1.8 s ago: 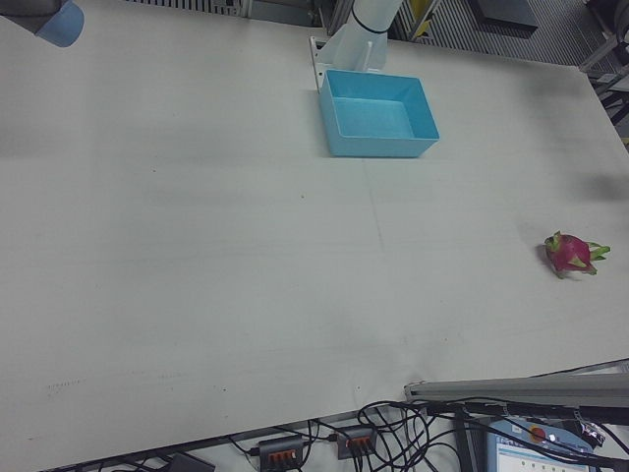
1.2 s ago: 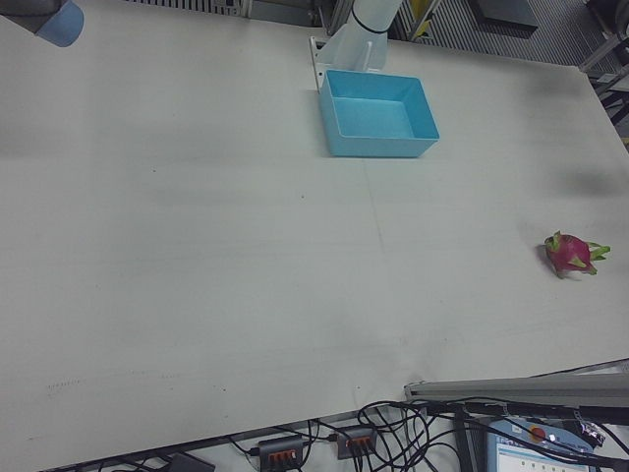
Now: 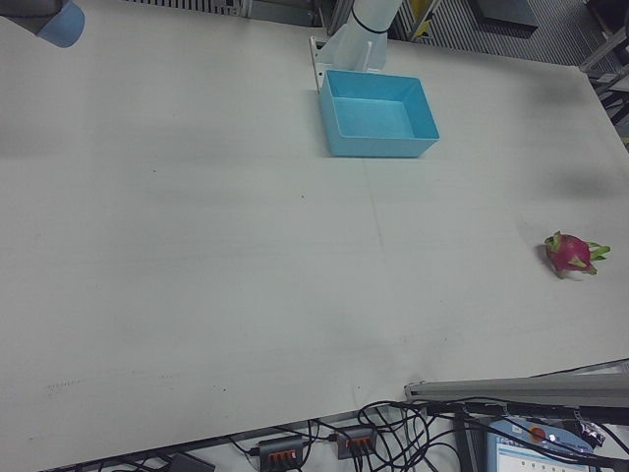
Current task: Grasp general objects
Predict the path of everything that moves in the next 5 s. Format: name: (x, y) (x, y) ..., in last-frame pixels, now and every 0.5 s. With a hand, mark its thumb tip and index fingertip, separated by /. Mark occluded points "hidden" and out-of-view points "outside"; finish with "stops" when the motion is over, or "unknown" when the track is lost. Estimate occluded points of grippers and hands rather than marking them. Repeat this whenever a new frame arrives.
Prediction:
white robot hand: outside outside outside outside outside outside outside outside (606, 167)/(627, 232) (581, 190)/(620, 256) (571, 201)/(610, 264)

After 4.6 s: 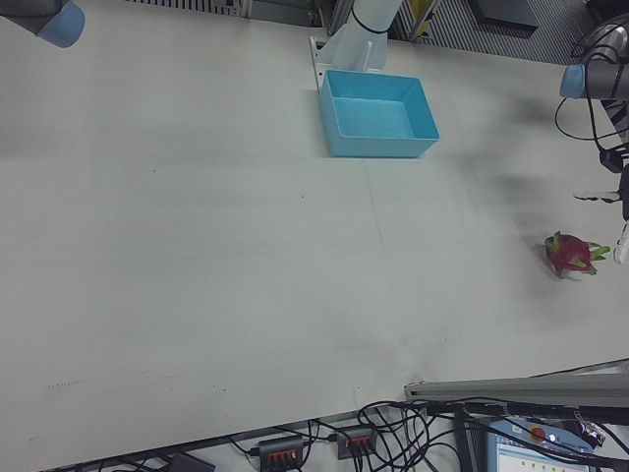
white robot hand: (575, 196)/(618, 262) (570, 202)/(607, 265) (564, 209)/(596, 269) (559, 215)/(587, 274) (555, 220)/(582, 279) (552, 224)/(577, 280) (550, 224)/(573, 275) (549, 225)/(569, 270) outside outside outside

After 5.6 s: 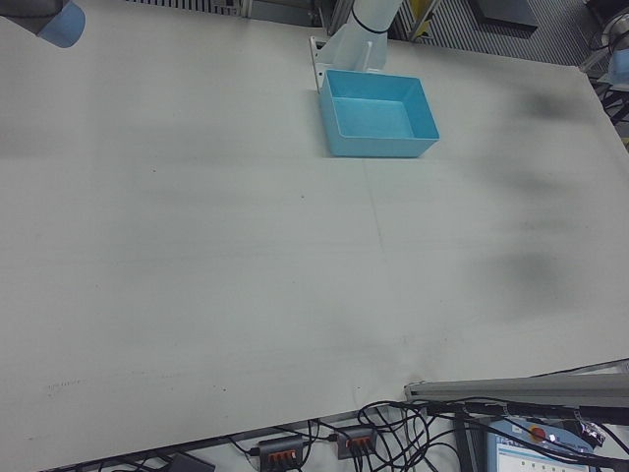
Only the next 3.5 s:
pink dragon fruit: hidden hidden hidden (553, 106) (505, 92) (478, 83) (460, 76) (442, 68)
white robot hand: outside outside outside (550, 87)/(558, 103) (502, 76)/(506, 87) (475, 68)/(476, 76) (459, 62)/(456, 68) (442, 55)/(436, 59)

